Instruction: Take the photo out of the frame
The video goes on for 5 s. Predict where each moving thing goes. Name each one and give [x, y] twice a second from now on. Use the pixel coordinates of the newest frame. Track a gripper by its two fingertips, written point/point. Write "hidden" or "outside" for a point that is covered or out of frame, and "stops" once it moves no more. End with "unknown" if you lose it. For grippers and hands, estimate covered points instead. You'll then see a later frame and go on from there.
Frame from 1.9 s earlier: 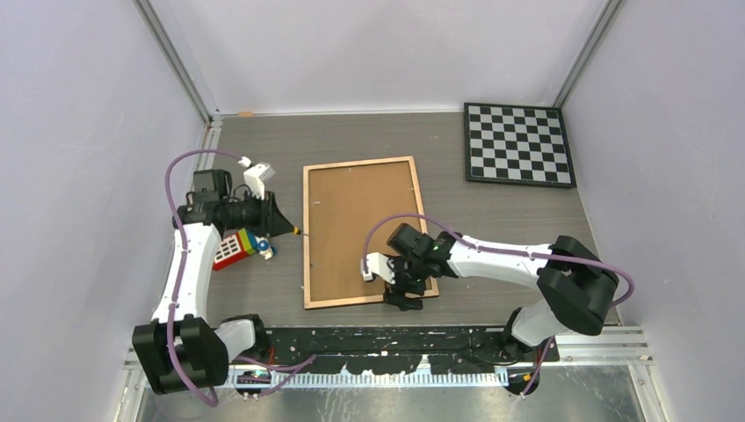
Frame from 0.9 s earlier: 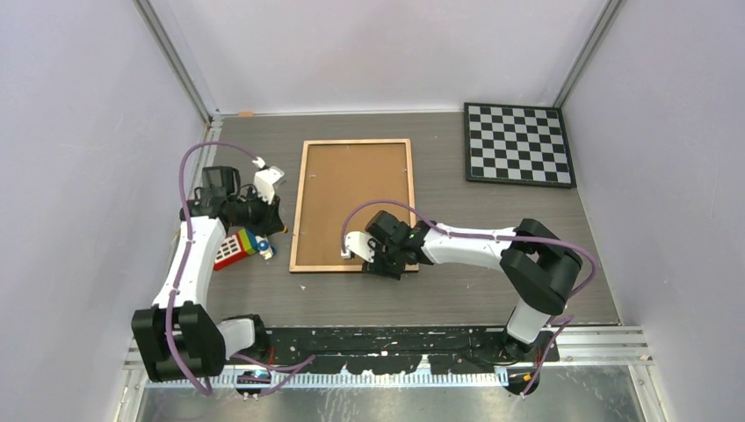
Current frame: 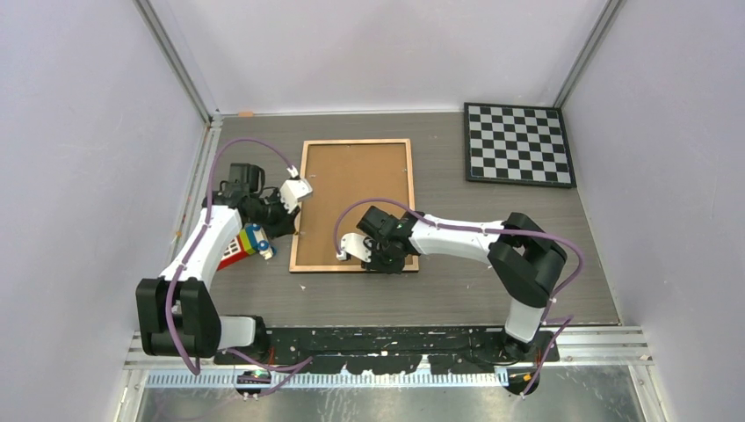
wooden picture frame: [355, 204] [355, 204] [355, 204] [355, 204] [355, 204] [355, 204] [358, 204] [368, 205] [375, 205] [375, 205] [378, 211]
small orange-handled screwdriver: [290, 230] [291, 228] [294, 227] [298, 225] [298, 225] [297, 226] [298, 220] [303, 211] [304, 208] [301, 205] [298, 204]
robot's left gripper: [292, 226]/[295, 230] [292, 224]/[294, 228] [296, 221]/[298, 225] [302, 217]/[304, 221] [298, 216]/[300, 220] [298, 219]/[301, 223] [301, 218]/[304, 222] [304, 206]/[307, 209] [304, 202]/[308, 205] [299, 199]/[303, 202] [294, 198]/[298, 201]
robot's right gripper: [390, 270]/[390, 264] [390, 270]/[390, 264] [390, 270]/[390, 265] [390, 270]/[390, 265] [390, 270]/[390, 265] [390, 270]/[390, 265] [391, 270]/[390, 265] [427, 272]/[429, 254] [428, 204]/[447, 197] [424, 196]/[440, 195] [429, 193]/[430, 193]

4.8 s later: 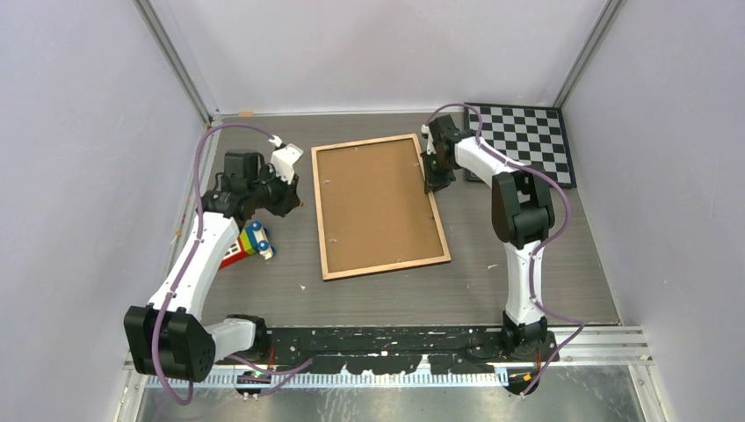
wooden picture frame: [375, 205] [385, 222] [394, 239] [389, 239] stops
small orange-handled screwdriver: [298, 204] [297, 205] [297, 206] [299, 214] [297, 225] [303, 227] [306, 226] [308, 225] stops
robot's left gripper: [295, 198]/[299, 201] [294, 198]/[298, 200] [294, 200]/[298, 203] [295, 209]/[299, 212] [297, 219]/[299, 223] [304, 225]/[305, 230] [308, 222]/[309, 226] [307, 221]/[309, 225] [318, 216]/[319, 221] [314, 212]/[316, 216] [311, 212]/[313, 217]
robot's right gripper: [427, 193]/[431, 192] [430, 197]/[432, 196] [435, 204]/[436, 202] [413, 193]/[414, 190] [394, 187]/[397, 176] [395, 190]/[401, 179] [398, 190]/[401, 184] [398, 189]/[400, 185] [398, 189]/[400, 185] [397, 190]/[401, 184] [398, 168]/[421, 155]

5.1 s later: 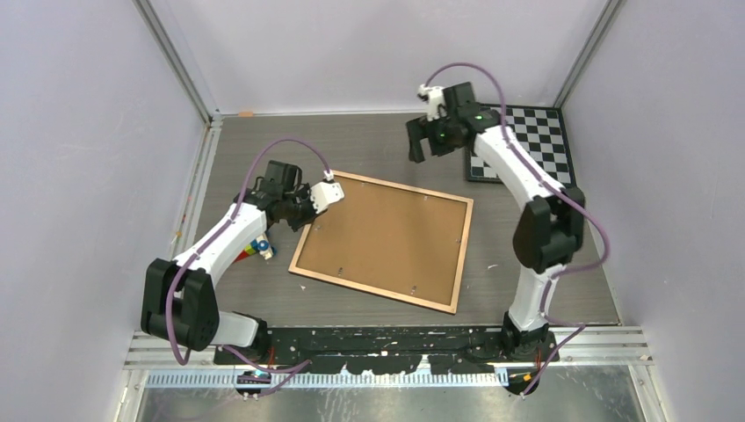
robot's right gripper: [412, 158]/[439, 148] [449, 206]/[477, 213] [455, 217]/[475, 223] [459, 225]/[472, 229] [463, 209]/[465, 209] [444, 185]/[446, 183] [397, 161]/[403, 146] [440, 126]/[474, 115] [452, 221]/[480, 230] [443, 235]/[464, 241] [444, 217]/[447, 217]

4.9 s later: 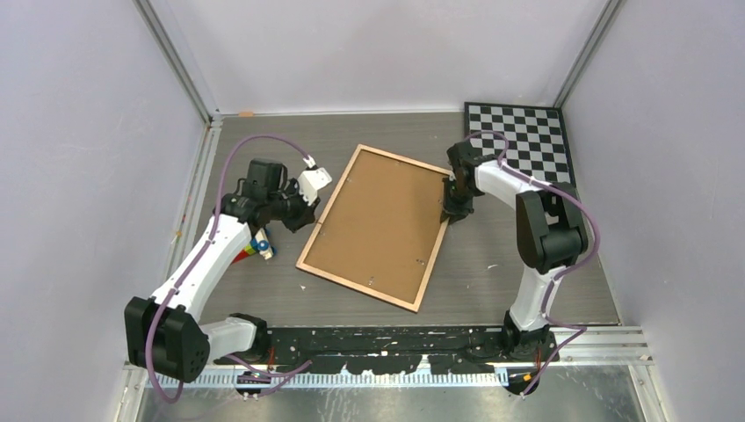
small orange-handled screwdriver: [313, 220] [314, 232] [321, 240] [323, 242] [324, 244] [325, 246] [330, 248] [324, 247] [323, 244] [327, 240] [323, 246]
robot's left gripper: [311, 214]/[314, 218] [316, 225]/[318, 229] [326, 233]/[327, 238] [324, 236]/[325, 241] [325, 241]/[325, 246] [326, 242]/[327, 247] [335, 244]/[336, 249] [327, 244]/[327, 248] [324, 241]/[325, 246] [331, 235]/[332, 240] [326, 242]/[327, 247]
robot's right gripper: [445, 222]/[449, 222] [439, 202]/[443, 202] [439, 202]/[442, 202] [439, 202]/[443, 202] [439, 202]/[443, 202] [439, 202]/[443, 202] [439, 202]/[443, 202] [430, 202]/[450, 203] [431, 219]/[454, 220] stops

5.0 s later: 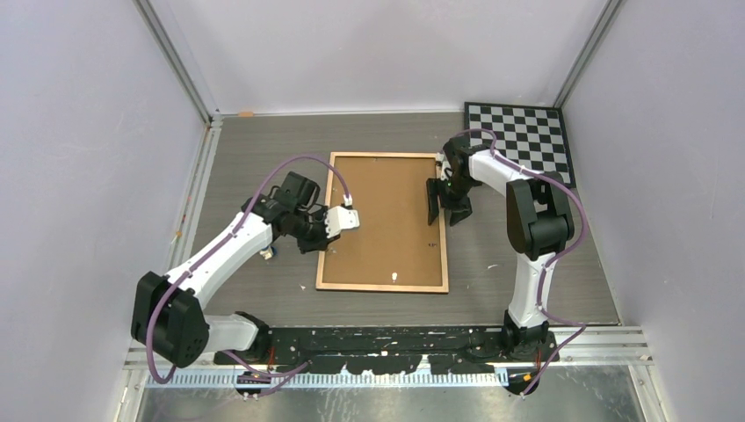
small orange-handled screwdriver: [322, 246] [326, 244] [324, 232] [320, 218] [317, 204] [317, 195] stops
robot's left gripper: [326, 243]/[326, 247] [329, 241]/[330, 245] [330, 235]/[331, 240] [317, 201]/[320, 205] [315, 197]/[317, 201] [316, 187]/[318, 191] [316, 191]/[317, 195] [320, 197]/[322, 201] [322, 195]/[325, 199] stops
robot's right gripper: [430, 224]/[450, 224] [434, 226]/[444, 226] [438, 226]/[444, 225] [438, 219]/[443, 217] [430, 220]/[435, 217] [430, 220]/[435, 217] [430, 220]/[435, 218] [430, 220]/[435, 218] [429, 220]/[435, 218] [425, 215]/[438, 213] [431, 222]/[438, 222]

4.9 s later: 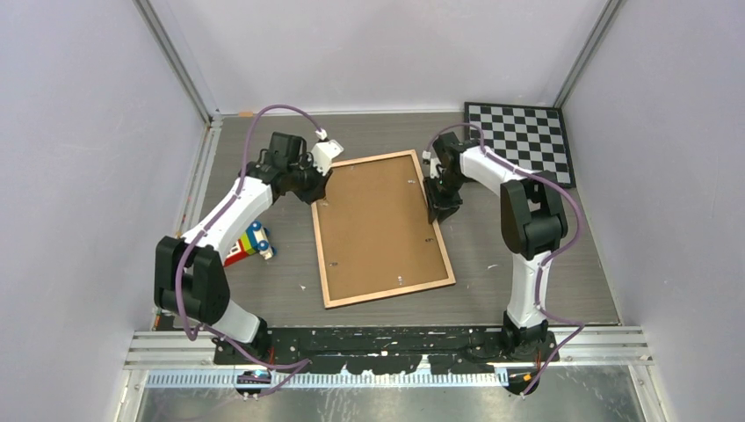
wooden picture frame: [376, 227] [394, 224] [405, 225] [397, 228] [389, 230] stops
small orange-handled screwdriver: [320, 197] [315, 199] [307, 199] [310, 207] [309, 215] [310, 219] [312, 220] [317, 217] [320, 218] [329, 207] [341, 195]
robot's left gripper: [320, 191]/[323, 194] [313, 192]/[316, 195] [306, 192]/[309, 195] [305, 196]/[309, 198] [311, 211]/[313, 214] [309, 213]/[310, 218] [312, 216]/[313, 220] [316, 212]/[318, 216] [321, 215]/[322, 220] [330, 201]/[332, 205] [337, 180]/[339, 183]
robot's right gripper: [431, 222]/[438, 221] [442, 216]/[445, 214] [454, 200]/[455, 197] [428, 193]/[428, 189] [411, 183]/[411, 179] [409, 184]/[409, 180] [409, 184]/[409, 180] [409, 184]/[409, 180] [409, 184]/[409, 180] [404, 185]/[409, 169] [406, 150]/[423, 119]

